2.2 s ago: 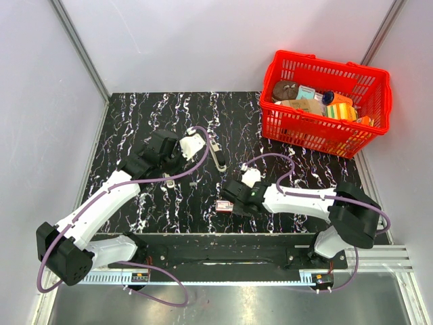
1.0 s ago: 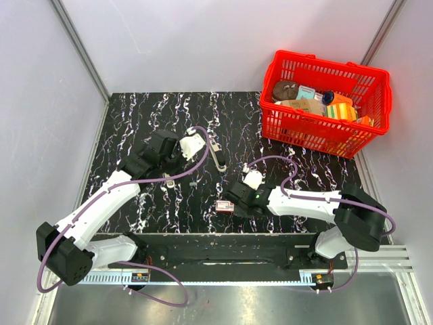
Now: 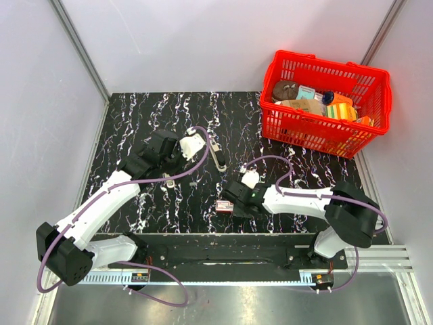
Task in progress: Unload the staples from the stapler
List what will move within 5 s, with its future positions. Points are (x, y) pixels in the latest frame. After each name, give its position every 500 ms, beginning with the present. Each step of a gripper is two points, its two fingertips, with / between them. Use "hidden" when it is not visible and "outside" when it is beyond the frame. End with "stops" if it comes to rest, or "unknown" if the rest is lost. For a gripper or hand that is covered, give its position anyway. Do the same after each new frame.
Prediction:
small silver staple strip: (194, 184) (194, 184) (194, 184) (194, 184) hidden hidden hidden hidden hidden hidden (219, 146)
robot's left gripper: (170, 151)/(186, 170) (170, 152)/(185, 171) (178, 161)/(190, 179) (187, 170)/(195, 188) (191, 174)/(194, 190) (194, 177)/(196, 183) (194, 182)/(195, 185) (208, 166)/(209, 168) (216, 145)/(217, 147) (216, 141)/(217, 142) (219, 143)/(219, 144)
robot's right gripper: (238, 211)/(240, 212) (239, 210)/(241, 211) (234, 204)/(237, 204) (238, 211)/(241, 212) (237, 209)/(240, 210) (236, 209)/(239, 210) (237, 209)/(240, 210) (238, 203)/(241, 203) (225, 172)/(232, 171) (214, 180)/(221, 177) (208, 177)/(214, 174)

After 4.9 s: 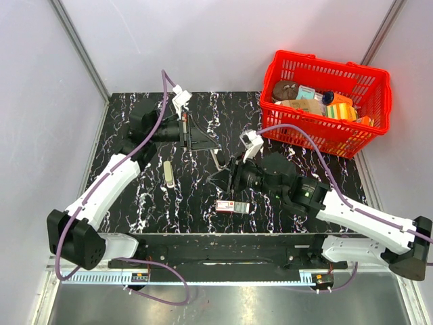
robot's left gripper: (218, 143)/(219, 144) (219, 141)/(219, 141) (219, 142)/(219, 143) (219, 143)/(218, 144) (218, 145)/(218, 145) (215, 143)/(217, 148) (204, 146)/(212, 155) (196, 157)/(204, 167) (194, 158)/(202, 169) stops
robot's right gripper: (208, 178)/(214, 175) (217, 166)/(223, 163) (214, 158)/(220, 156) (214, 153)/(219, 150) (212, 152)/(214, 151) (217, 155)/(218, 154) (230, 186)/(232, 186) (236, 209)/(238, 210) (241, 210)/(243, 211) stops

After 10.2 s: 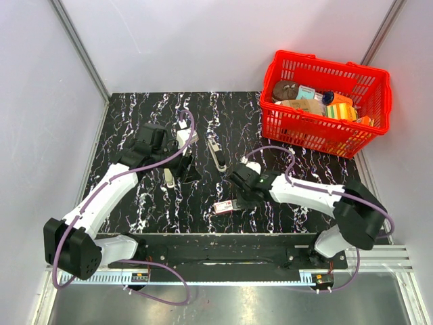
robot's left gripper: (195, 167)/(202, 177) (195, 167)/(202, 177) (195, 168)/(202, 178) (195, 168)/(202, 178) (195, 168)/(202, 178) (195, 168)/(202, 178) (199, 171)/(205, 182) (223, 174)/(229, 184) (231, 175)/(236, 185) (234, 178)/(239, 188) (235, 181)/(239, 191)

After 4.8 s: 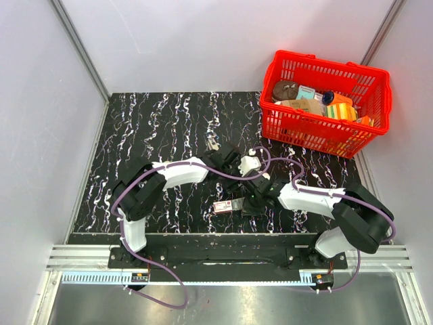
robot's left gripper: (235, 180)/(239, 190) (236, 182)/(239, 191) (241, 187)/(244, 197) (228, 183)/(232, 191) (230, 184)/(234, 193) (235, 188)/(239, 197) (236, 189)/(239, 198) (233, 189)/(236, 199) (208, 178)/(213, 190) (200, 198)/(203, 209) (205, 201)/(206, 212)
robot's right gripper: (243, 213)/(243, 213) (243, 213)/(243, 213) (245, 217)/(245, 217) (245, 213)/(245, 213) (241, 212)/(241, 212) (240, 211)/(240, 211) (240, 210)/(240, 210) (244, 206)/(244, 206) (252, 201)/(253, 202) (246, 200)/(246, 200) (245, 202)/(245, 202)

